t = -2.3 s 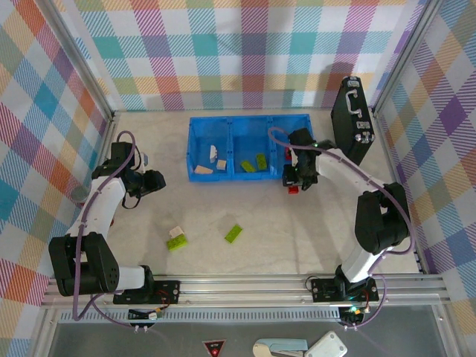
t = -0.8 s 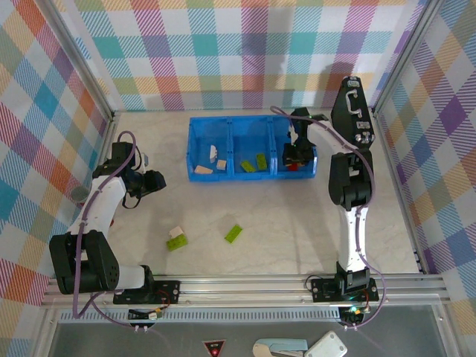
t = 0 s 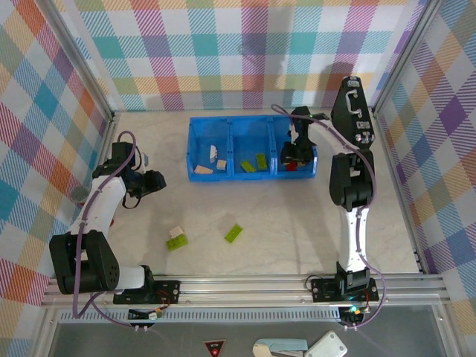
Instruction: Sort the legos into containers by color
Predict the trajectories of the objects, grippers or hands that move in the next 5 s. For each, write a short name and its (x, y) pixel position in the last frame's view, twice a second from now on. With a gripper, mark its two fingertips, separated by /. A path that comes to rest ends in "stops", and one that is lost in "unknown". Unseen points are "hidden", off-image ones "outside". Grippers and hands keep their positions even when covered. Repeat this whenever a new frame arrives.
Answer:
green lego brick: (234, 234) (234, 234) (234, 234) (234, 234) (234, 234) (233, 235) (233, 239) (237, 232) (242, 218) (245, 192) (251, 164)
robot's left gripper: (151, 190)/(161, 185) (155, 190)/(166, 186) (183, 195)/(195, 194) (211, 209)/(224, 211) (228, 218)/(241, 223) (231, 229)/(244, 235) (231, 234)/(240, 238) (232, 234)/(240, 237) (238, 219)/(246, 223) (241, 183)/(250, 185) (247, 153)/(256, 153)
robot's right gripper: (285, 164)/(296, 164) (291, 163)/(302, 164) (299, 185)/(310, 187) (303, 196)/(315, 198) (305, 198)/(317, 200) (305, 200)/(317, 201) (305, 200)/(317, 202) (305, 200)/(317, 202) (308, 201)/(320, 202) (310, 201)/(323, 203) (311, 203)/(324, 205)

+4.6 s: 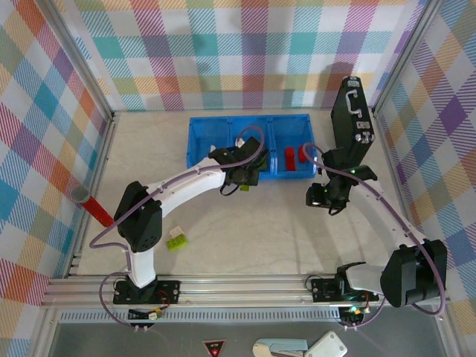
green lego brick: (245, 183) (253, 159) (254, 152) (252, 156) stops
robot's left gripper: (241, 174)/(250, 175) (248, 148)/(257, 149) (244, 142)/(252, 141) (246, 149)/(254, 148) (246, 150)/(256, 148) (246, 150)/(256, 149) (245, 142)/(255, 141) (231, 160)/(242, 160) (198, 182)/(210, 181) (171, 202)/(185, 198) (162, 224)/(179, 217)

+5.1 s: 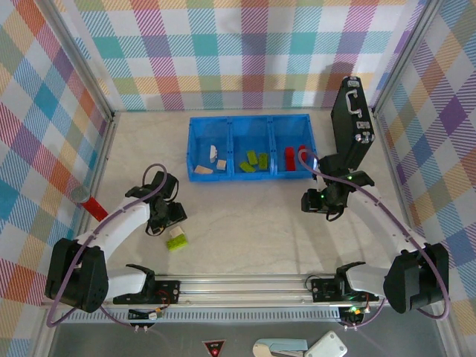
beige lego brick: (176, 232) (176, 232) (176, 232) (176, 232) (176, 231) (178, 225) (188, 202) (197, 171) (204, 155) stops
robot's left gripper: (163, 226)/(179, 218) (166, 234)/(183, 226) (168, 238)/(183, 231) (169, 238)/(182, 232) (169, 238)/(180, 233) (173, 229)/(184, 224) (183, 205)/(194, 203) (191, 172)/(202, 171) (199, 155)/(209, 155) stops

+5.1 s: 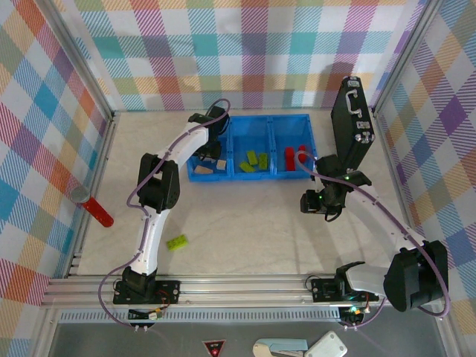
robot's left gripper: (198, 154)/(210, 156) (199, 154)/(211, 156) (198, 148)/(211, 150) (190, 162)/(204, 162) (179, 192)/(194, 190) (172, 222)/(192, 218) (168, 240)/(190, 234) (167, 243)/(188, 236) (165, 244)/(186, 236) (164, 247)/(187, 239) (172, 248)/(190, 243)

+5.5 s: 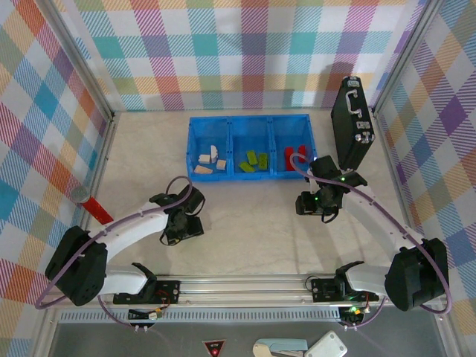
robot's left gripper: (179, 238)/(196, 233) (200, 206)/(217, 203) (223, 170)/(240, 168) (238, 146)/(254, 145) (244, 141)/(259, 140) (243, 148)/(259, 147) (243, 149)/(260, 148) (245, 139)/(262, 139) (225, 148)/(247, 149) (166, 167)/(194, 164) (127, 197)/(155, 189)
robot's right gripper: (300, 210)/(312, 210) (300, 210)/(312, 210) (300, 210)/(312, 210) (300, 210)/(312, 210) (300, 210)/(312, 210) (300, 210)/(312, 210) (300, 211)/(312, 211) (301, 210)/(314, 210) (309, 202)/(331, 203) (318, 197)/(346, 201) (329, 189)/(356, 194)

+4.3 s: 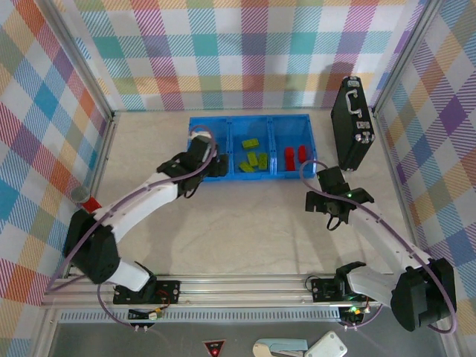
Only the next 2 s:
robot's left gripper: (192, 158)/(220, 159) (137, 192)/(165, 186) (131, 197)/(157, 191) (142, 178)/(168, 174) (152, 176)/(177, 174)
robot's right gripper: (314, 202)/(342, 205) (326, 189)/(353, 194) (330, 183)/(356, 188) (323, 170)/(349, 173) (313, 173)/(338, 173)

